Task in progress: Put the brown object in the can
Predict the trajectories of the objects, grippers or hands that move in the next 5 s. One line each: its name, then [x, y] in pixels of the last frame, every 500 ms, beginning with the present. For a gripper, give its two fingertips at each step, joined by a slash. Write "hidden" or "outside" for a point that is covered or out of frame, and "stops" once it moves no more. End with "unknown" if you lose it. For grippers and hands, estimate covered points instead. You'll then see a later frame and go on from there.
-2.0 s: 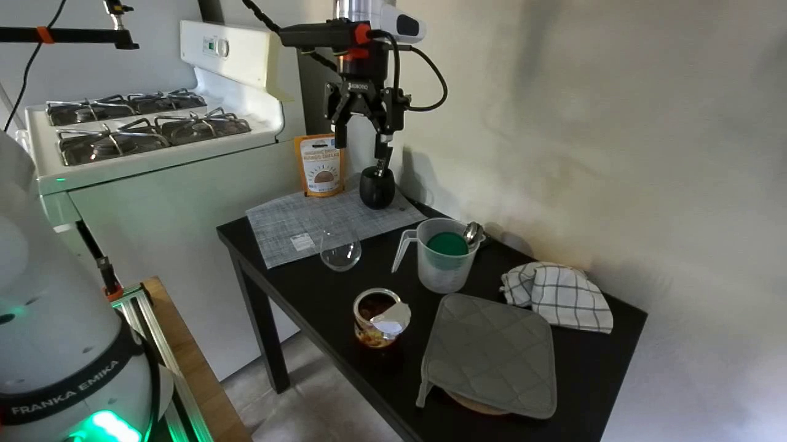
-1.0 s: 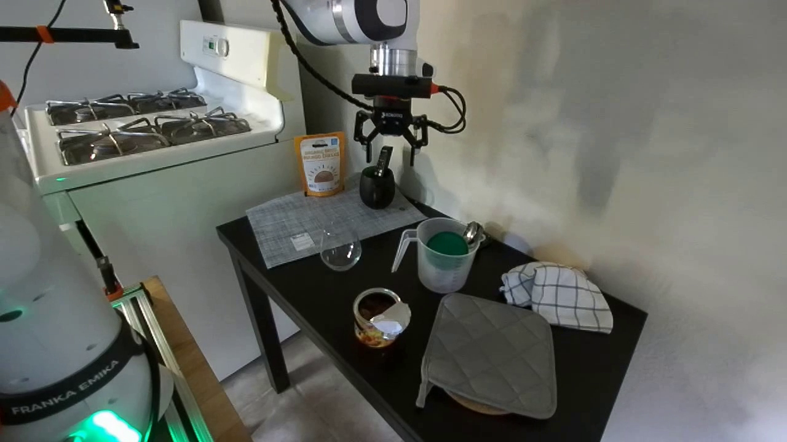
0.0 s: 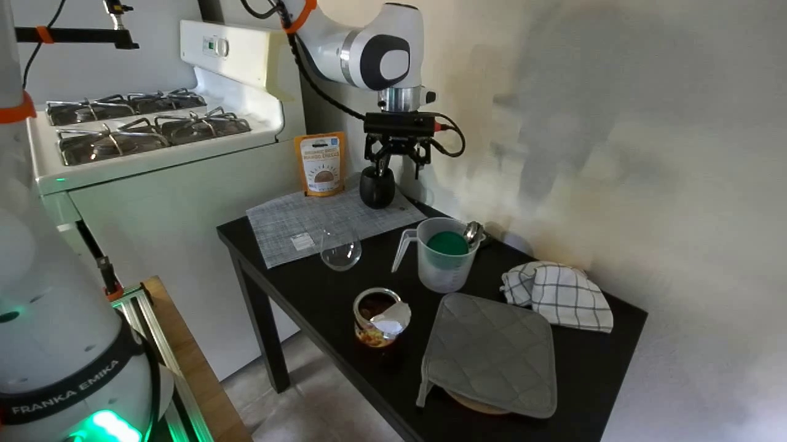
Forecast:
gripper: [416, 178]/[380, 176] [414, 196]/[382, 192] [415, 207]/[385, 202] [421, 208]/[390, 202] [426, 202]/[395, 198] [423, 208]/[402, 206] [410, 209]/[398, 208] [409, 207]/[399, 207] [407, 206]/[402, 205] [406, 204]/[403, 204] [413, 209]/[410, 209]

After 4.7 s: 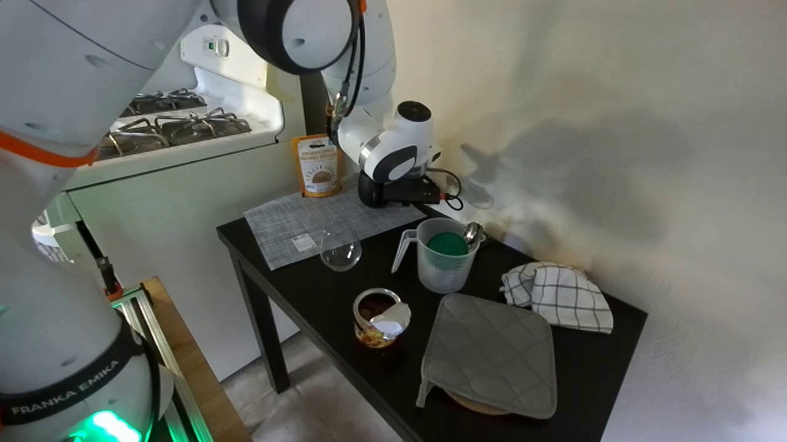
small brown object: hidden hidden [393, 196] [388, 207] [380, 269] [389, 277] [398, 286] [342, 249] [337, 245] [345, 249] [365, 263]
gripper: [408, 204]/[405, 203] [410, 210]/[407, 210] [395, 196]/[392, 196] [391, 206]/[388, 204] [369, 263]/[366, 260] [426, 346]/[422, 341] [403, 290]/[400, 287] [341, 247]/[338, 245] [351, 248]/[348, 246] [350, 247]/[347, 245] [367, 259]/[365, 257]

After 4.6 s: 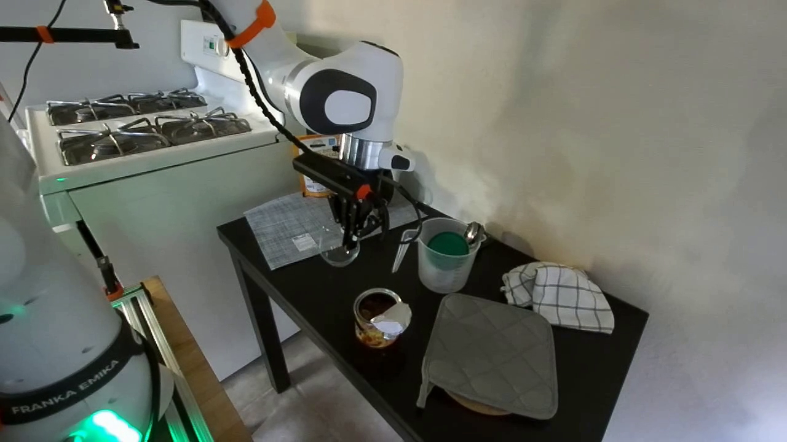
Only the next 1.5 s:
small brown object: [347, 249] [370, 266] [385, 289] [391, 297]
gripper: [352, 248]/[349, 246] [373, 263]/[370, 261] [389, 288]/[386, 286] [393, 302]/[374, 288]

